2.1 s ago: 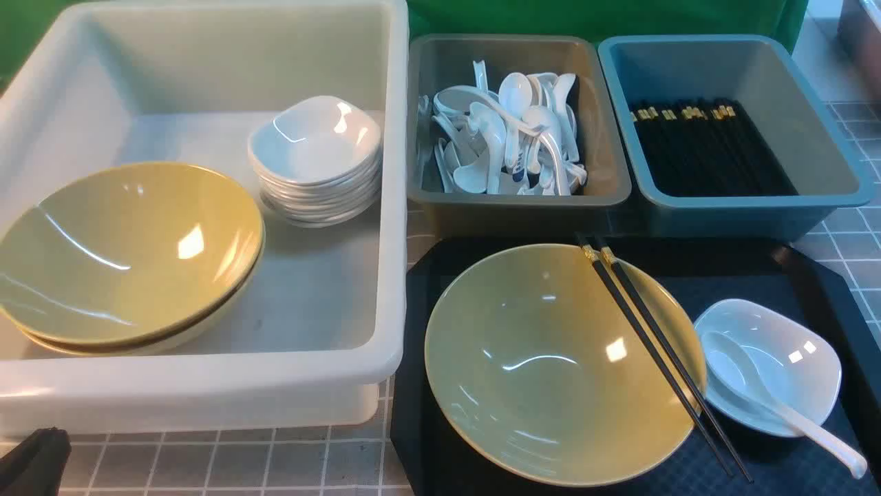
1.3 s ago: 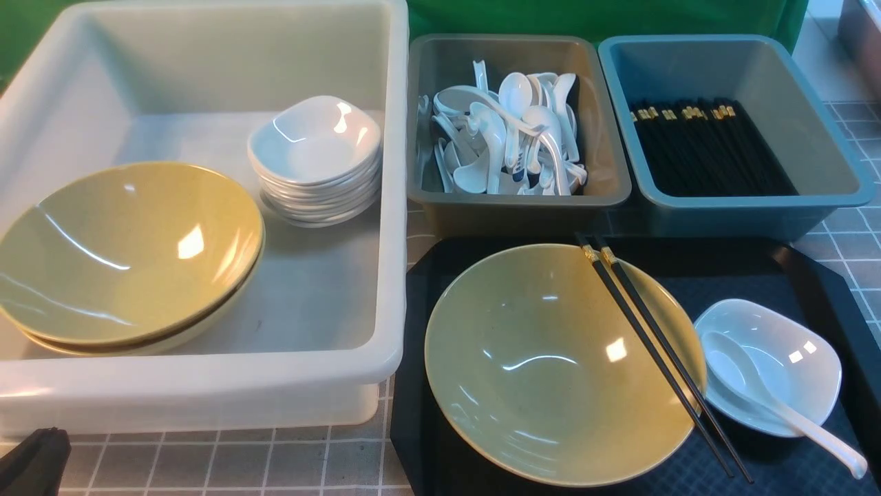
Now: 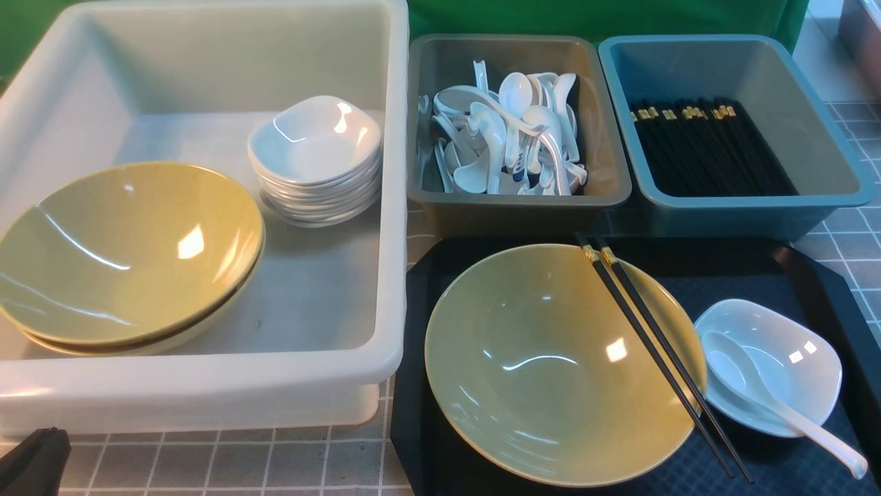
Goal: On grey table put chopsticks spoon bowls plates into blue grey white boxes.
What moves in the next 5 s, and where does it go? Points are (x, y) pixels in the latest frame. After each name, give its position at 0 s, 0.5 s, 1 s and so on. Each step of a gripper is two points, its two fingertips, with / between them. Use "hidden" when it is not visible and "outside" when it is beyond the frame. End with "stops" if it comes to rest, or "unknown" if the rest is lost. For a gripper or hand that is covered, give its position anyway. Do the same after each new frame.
black chopstick with gold band: (655, 355) (655, 355) (655, 355) (655, 355) (655, 355) (655, 355) (655, 355) (657, 355) (668, 325) (696, 228) (721, 125)
black chopstick with gold band: (673, 358) (673, 358) (673, 358) (673, 358) (673, 358) (673, 358) (672, 358) (669, 358) (675, 327) (702, 228) (728, 125)
robot's left gripper: (55, 449)/(55, 449) (73, 447)/(73, 447) (97, 401)/(97, 401) (96, 360)/(96, 360) (117, 376)/(117, 376) (362, 342)/(362, 342) (378, 336)/(378, 336) (372, 346)/(372, 346) (369, 350)/(369, 350) (453, 264)/(453, 264) (518, 177)/(518, 177)
robot's right gripper: outside outside outside outside outside (819, 299)/(819, 298) (635, 300)/(671, 269) (595, 315)/(636, 286) (607, 307)/(618, 300) (630, 110)/(643, 104) (691, 24)/(703, 24)

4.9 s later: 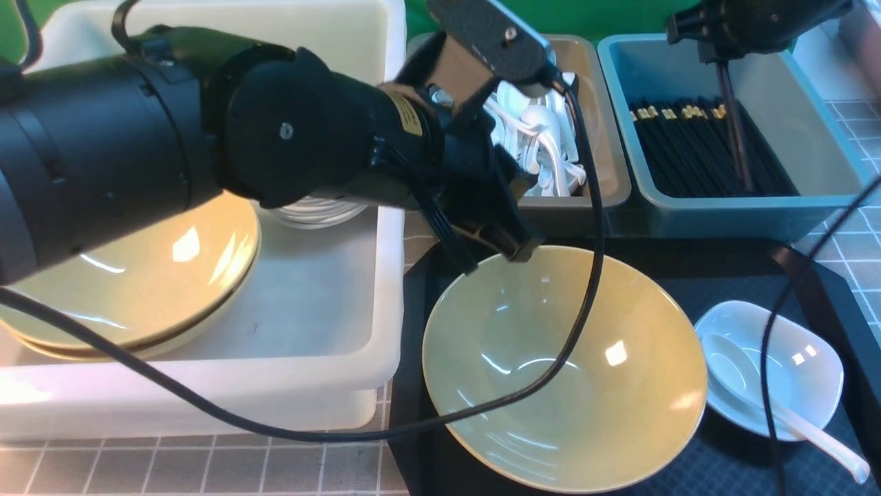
black chopstick with gold band: (731, 118) (683, 149) stops
black chopstick with gold band: (736, 118) (692, 149) stops
white soup spoon: (775, 400) (775, 400) (775, 400) (777, 404) (780, 409) (733, 334) (653, 207) (573, 80) (545, 101) (538, 125) (538, 125)
robot's left gripper: (516, 189)/(516, 189) (495, 196)/(495, 196) (361, 203)/(361, 203) (472, 322)/(472, 322) (478, 379)/(478, 379) (476, 410)/(476, 410) (418, 326)/(418, 326) (356, 171)/(356, 171) (387, 186)/(389, 187) (477, 246)/(506, 284) (478, 273)/(504, 309)
robot's right gripper: (694, 14)/(706, 13) (684, 106)/(712, 103) (704, 59)/(754, 43) (793, 347)/(843, 325) (744, 377)/(788, 359) (743, 386)/(764, 378) (725, 210)/(747, 201) (538, 18)/(558, 12) (521, 46)/(572, 27) (649, 49)/(663, 40) (745, 80)/(751, 75)

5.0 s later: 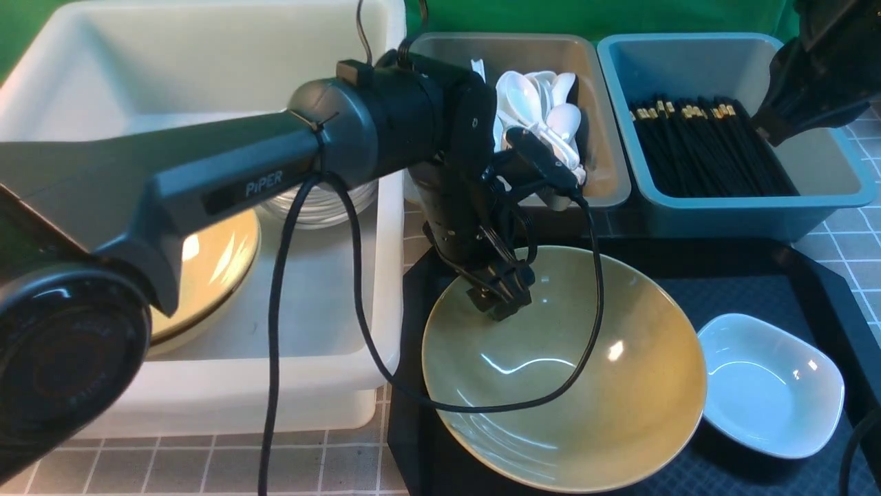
large yellow bowl: (564, 368) (574, 365) (234, 127) (113, 204) (127, 241) stops
small white dish: (769, 386) (771, 386) (761, 383) (761, 383) (761, 383) (761, 383) (761, 383) (761, 383) (761, 383) (685, 262) (609, 142)
robot's left gripper: (478, 273)/(504, 309) (521, 264)/(522, 265) (81, 45)/(84, 46) outside outside/(38, 241) outside/(26, 111) (369, 293)/(369, 293) (632, 374)/(633, 375) (678, 323)/(714, 357) (690, 355)/(729, 382) (663, 223)/(665, 224)
robot's right gripper: (745, 80)/(751, 75) (732, 83)/(738, 79) (558, 72)/(564, 64) (543, 81)/(550, 72) (544, 81)/(551, 71) (547, 79)/(554, 68) (655, 197)/(663, 187) outside outside outside outside

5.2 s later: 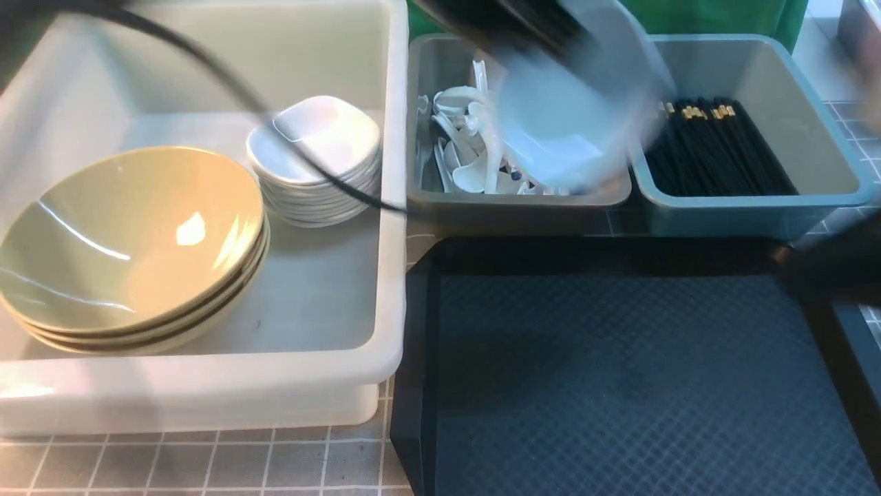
small white dish: (578, 94) (365, 93) (297, 110) (310, 132) stops
robot's left gripper: (519, 35)/(521, 36) (212, 57)/(213, 57) (272, 96)/(275, 96) (249, 79)/(290, 97) outside (69, 154)/(69, 154) (8, 357)/(8, 357) (3, 401)/(3, 401) (11, 417)/(12, 417) stops
robot's right gripper: (761, 214)/(770, 205) (419, 87)/(421, 84) (427, 93)/(429, 90) (440, 92)/(442, 89) (459, 88)/(460, 85) (550, 10)/(553, 6) (758, 7)/(765, 0) (809, 152)/(816, 143) (801, 184)/(809, 174) outside outside

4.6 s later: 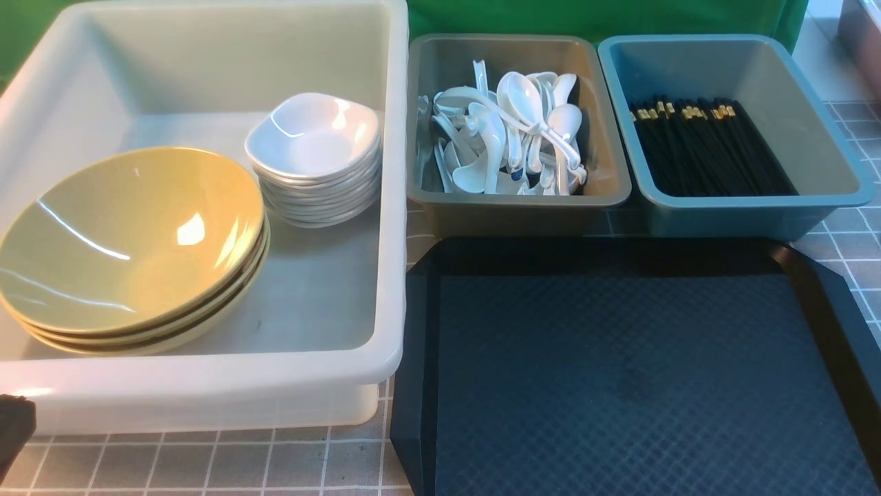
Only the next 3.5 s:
robot's left gripper: (16, 419)/(16, 419) (17, 419)/(17, 419) (18, 419)/(18, 419) (18, 419)/(18, 419) (24, 407)/(24, 407) (41, 420)/(42, 420) (52, 448)/(53, 448) (52, 448)/(52, 448)

